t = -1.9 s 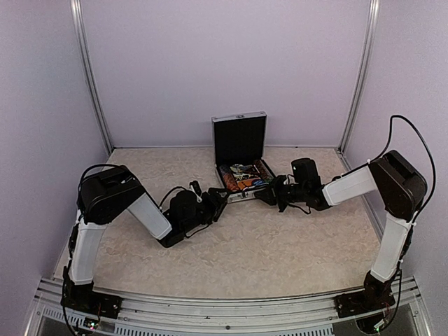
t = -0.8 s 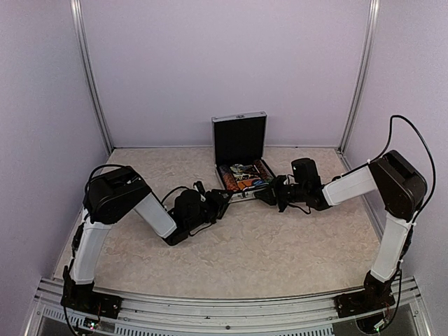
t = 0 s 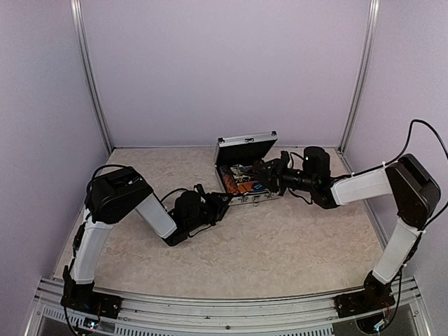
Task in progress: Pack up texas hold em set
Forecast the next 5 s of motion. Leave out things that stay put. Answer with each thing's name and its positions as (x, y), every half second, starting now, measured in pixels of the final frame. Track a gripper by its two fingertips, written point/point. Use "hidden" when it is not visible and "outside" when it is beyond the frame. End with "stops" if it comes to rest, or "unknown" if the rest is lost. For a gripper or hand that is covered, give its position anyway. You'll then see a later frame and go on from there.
silver aluminum poker case: (246, 168) (248, 178) (249, 178) (248, 178) (248, 178) (248, 178) (249, 178) stops
robot's right gripper: (253, 168)/(254, 176) (258, 191)/(260, 200) (259, 205)/(260, 215) (258, 196)/(261, 205) (258, 197)/(263, 205) (258, 196)/(263, 203) (262, 204)/(267, 211) (267, 203)/(269, 213) (262, 194)/(264, 205) (262, 195)/(263, 205) (258, 189)/(259, 198)

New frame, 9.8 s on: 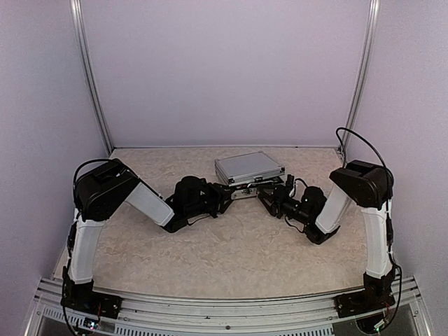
silver aluminum poker case: (249, 174) (249, 174) (249, 174) (249, 173) (248, 173) (248, 173) (248, 173) (247, 173) (247, 176) (244, 180) (243, 182)
robot's left gripper: (234, 195)/(236, 187) (234, 195)/(236, 187) (234, 195)/(236, 187) (233, 193)/(235, 185) (232, 193)/(234, 184) (232, 193)/(233, 185) (232, 191)/(233, 183) (229, 192)/(230, 184) (229, 197)/(230, 189) (227, 201)/(228, 193) (225, 204)/(227, 196)
robot's right gripper: (258, 187)/(259, 196) (258, 189)/(259, 198) (257, 189)/(259, 196) (257, 187)/(257, 192) (256, 190)/(256, 192) (256, 191)/(256, 193) (257, 185)/(257, 188) (255, 186)/(255, 189) (259, 191)/(260, 196) (261, 183)/(265, 189) (258, 175)/(264, 179)

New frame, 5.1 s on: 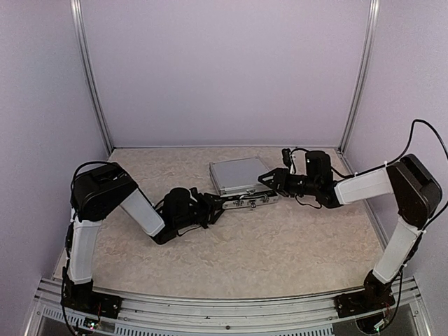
robot's left gripper: (226, 206)/(227, 197) (225, 210)/(227, 199) (224, 213)/(226, 199) (225, 213)/(226, 195) (224, 207)/(222, 187) (235, 200)/(234, 180) (239, 202)/(240, 183) (246, 209)/(248, 190) (245, 212)/(251, 194) stops
robot's right gripper: (260, 178)/(266, 182) (263, 192)/(269, 196) (257, 190)/(263, 195) (253, 188)/(259, 193) (252, 188)/(258, 192) (253, 190)/(259, 194) (257, 199)/(263, 203) (252, 202)/(259, 206) (248, 203)/(256, 207) (246, 204)/(254, 208) (244, 205)/(253, 209)

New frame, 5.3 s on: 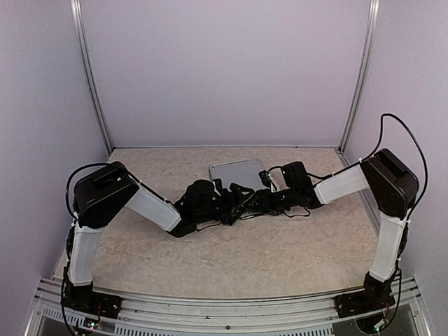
robot's left gripper: (245, 209)/(253, 191) (245, 209)/(253, 192) (244, 210)/(252, 193) (233, 211)/(242, 193) (230, 217)/(241, 201) (238, 217)/(248, 200) (239, 214)/(248, 196) (239, 213)/(247, 194) (243, 202)/(248, 182) (242, 198)/(246, 178) (241, 198)/(245, 179)
robot's right gripper: (244, 206)/(253, 209) (242, 207)/(250, 210) (242, 206)/(249, 209) (249, 202)/(257, 204) (260, 208)/(268, 210) (263, 214)/(272, 217) (260, 220)/(269, 224) (254, 211)/(262, 216) (253, 207)/(261, 212) (246, 208)/(255, 213) (242, 208)/(251, 212)

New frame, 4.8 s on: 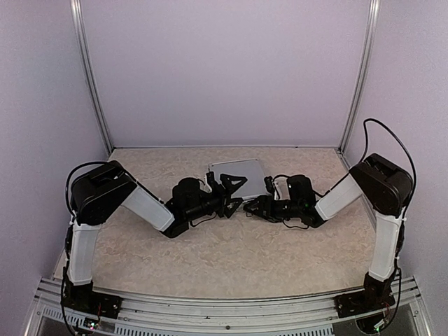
robot's left gripper: (242, 198)/(246, 179) (240, 199)/(244, 179) (239, 199)/(243, 179) (239, 198)/(242, 178) (238, 198)/(242, 178) (239, 197)/(242, 178) (236, 200)/(240, 180) (234, 202)/(240, 182) (238, 204)/(243, 184) (235, 209)/(241, 190) (233, 206)/(238, 186)
robot's right gripper: (243, 208)/(253, 212) (239, 209)/(249, 213) (241, 212)/(250, 216) (241, 207)/(249, 211) (239, 201)/(247, 206) (242, 200)/(250, 204) (250, 194)/(259, 198) (257, 192)/(268, 196) (256, 195)/(266, 199) (255, 190)/(266, 194) (254, 197)/(265, 200)

